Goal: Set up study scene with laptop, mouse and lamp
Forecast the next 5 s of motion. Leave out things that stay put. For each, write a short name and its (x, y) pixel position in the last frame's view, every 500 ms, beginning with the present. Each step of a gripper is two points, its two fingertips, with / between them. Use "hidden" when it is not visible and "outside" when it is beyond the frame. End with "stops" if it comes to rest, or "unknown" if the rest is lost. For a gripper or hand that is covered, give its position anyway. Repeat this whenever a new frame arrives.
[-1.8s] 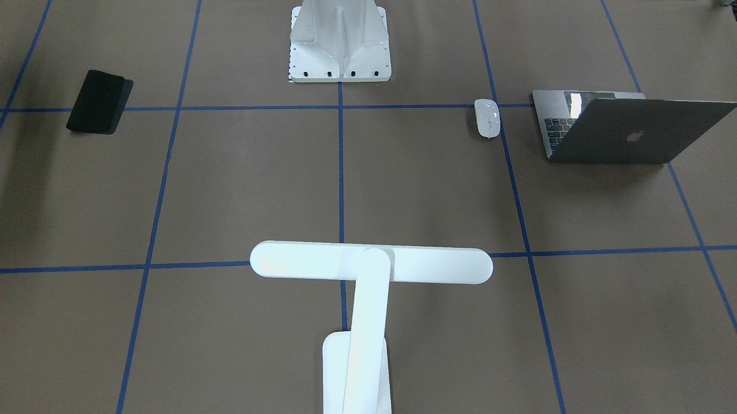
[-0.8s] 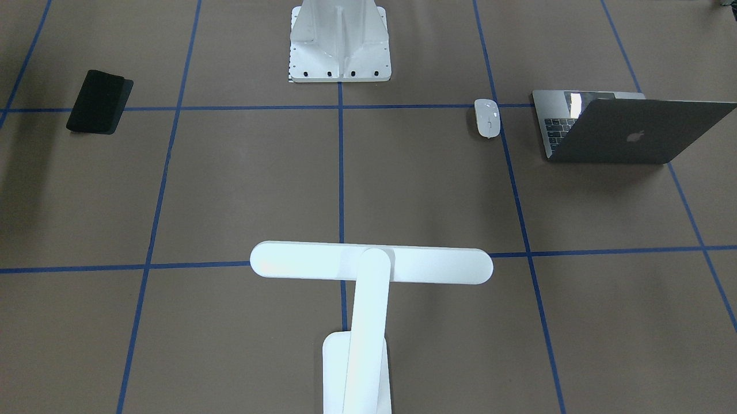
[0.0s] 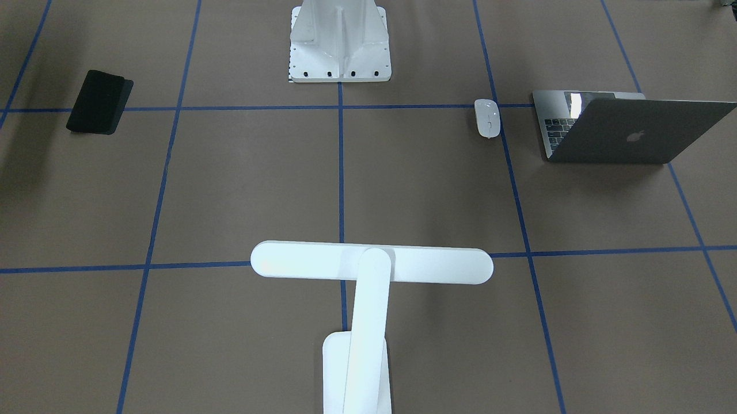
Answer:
grey open laptop: (626, 128) (626, 128) (626, 128) (626, 128) (622, 128) (614, 129) (607, 130) (587, 139) (555, 157) (522, 175) (486, 196)
robot's left gripper: outside (702, 93)/(704, 127) (682, 92)/(683, 127) (660, 93)/(660, 128) (653, 97)/(653, 130) (650, 113)/(650, 122) (638, 122)/(638, 124) (614, 133)/(613, 135) (590, 143)/(590, 145) (552, 159)/(552, 162) (497, 195)/(497, 198)

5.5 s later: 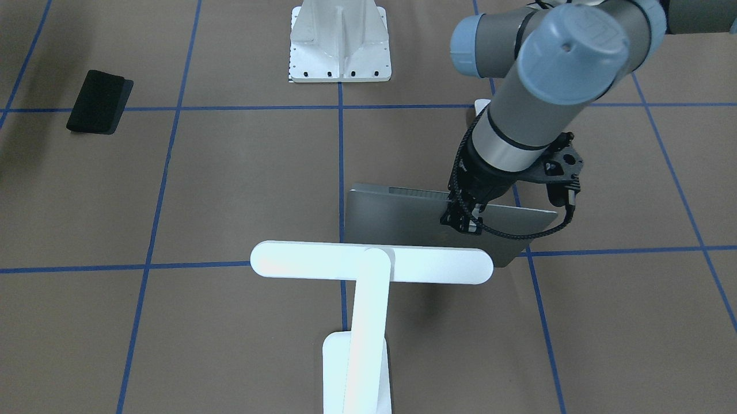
grey open laptop: (443, 223) (412, 231) (402, 240) (397, 247) stops
robot's left gripper: (446, 220)/(446, 223) (414, 241)/(414, 243) (401, 255)/(401, 257) (399, 256)/(399, 259) (402, 256)/(402, 266) (422, 226)/(416, 259) (477, 167)/(455, 201) (543, 129)/(504, 149) (634, 123)/(584, 133) (702, 114)/(648, 116) (731, 104)/(678, 102)

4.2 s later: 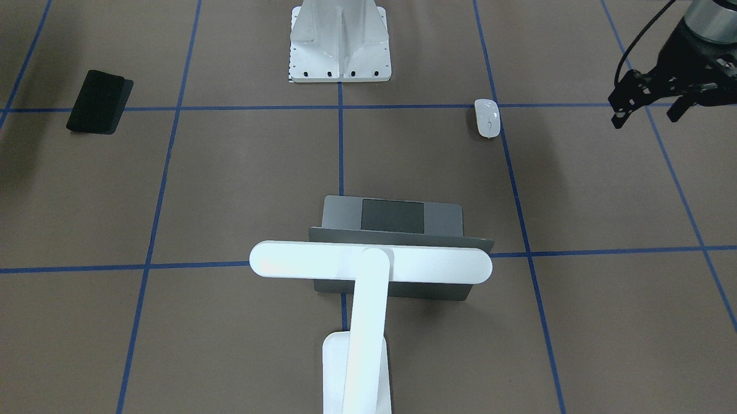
robot's left gripper: (669, 119)/(617, 125) (725, 110)/(670, 110) (731, 102)/(679, 97) (736, 99)/(685, 91) outside/(688, 89) outside/(695, 88) outside/(698, 88) outside/(701, 88) outside/(703, 88) stops
robot's right gripper: outside outside outside outside (10, 89)/outside (38, 85)/(11, 97) (57, 87)/(29, 98) (75, 98)/(46, 106) (80, 106)/(49, 113) (87, 109)/(56, 116) (92, 108)/(62, 113)

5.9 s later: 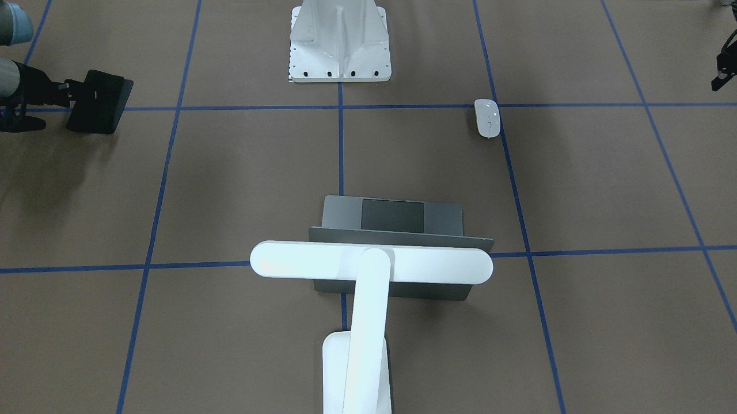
black mouse pad: (100, 101) (105, 101) (109, 101) (115, 99) (122, 96) (131, 99) (151, 120) (172, 142) (192, 153) (212, 157) (228, 176)
robot's left gripper: outside/(716, 87) outside/(720, 87) outside/(720, 87) outside/(721, 87) outside/(729, 86) outside outside outside outside stops
robot's right gripper: (99, 99)/(68, 103) (100, 97)/(69, 100) (97, 99)/(79, 101) (90, 100)/(89, 100) (98, 93)/(98, 93) (109, 86)/(109, 86) (128, 102)/(127, 102) (155, 126)/(155, 126) (191, 138)/(190, 138) (207, 141)/(206, 141) (220, 145)/(220, 145)

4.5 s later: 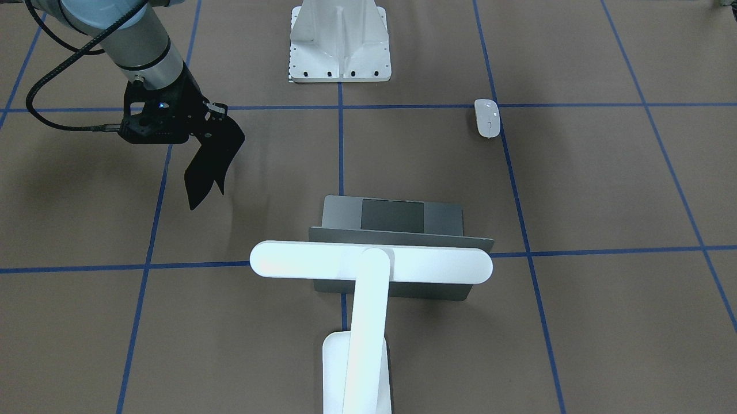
black mouse pad: (213, 158) (229, 177) (244, 197) (257, 213) stops
robot's left gripper: outside outside outside outside outside outside outside/(715, 108) (667, 111)/(622, 113) (579, 118)/(537, 120) (537, 118)/(499, 119) (520, 124)/(484, 123)
robot's right gripper: (207, 141)/(206, 141) (221, 145)/(220, 145) (229, 153)/(228, 153) (248, 154)/(216, 155) (249, 153)/(201, 154) (216, 160)/(168, 161) (175, 161)/(126, 162) (123, 156)/(72, 159) (75, 145)/(22, 152) (58, 142)/(5, 150) (56, 142)/(2, 150)

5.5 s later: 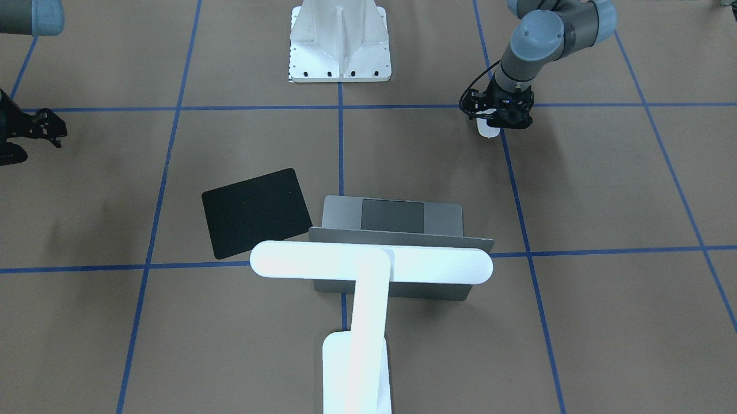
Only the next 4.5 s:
white computer mouse: (487, 117) (487, 118) (486, 118) (464, 117) (434, 114) (404, 112) (350, 134) (294, 157) (272, 172) (267, 181)
robot's left gripper: (507, 120)/(472, 118) (506, 118)/(473, 116) (498, 119)/(475, 118) (490, 113)/(468, 111) (455, 109)/(431, 107) (419, 109)/(392, 107) (363, 124)/(335, 125) (305, 150)/(276, 154) (274, 173)/(245, 178) (280, 181)/(253, 185)
robot's right gripper: (56, 143)/(2, 151) (56, 144)/(3, 152) (57, 144)/(3, 153) (56, 145)/(3, 153) (51, 146)/outside (25, 149)/outside (10, 145)/outside stops

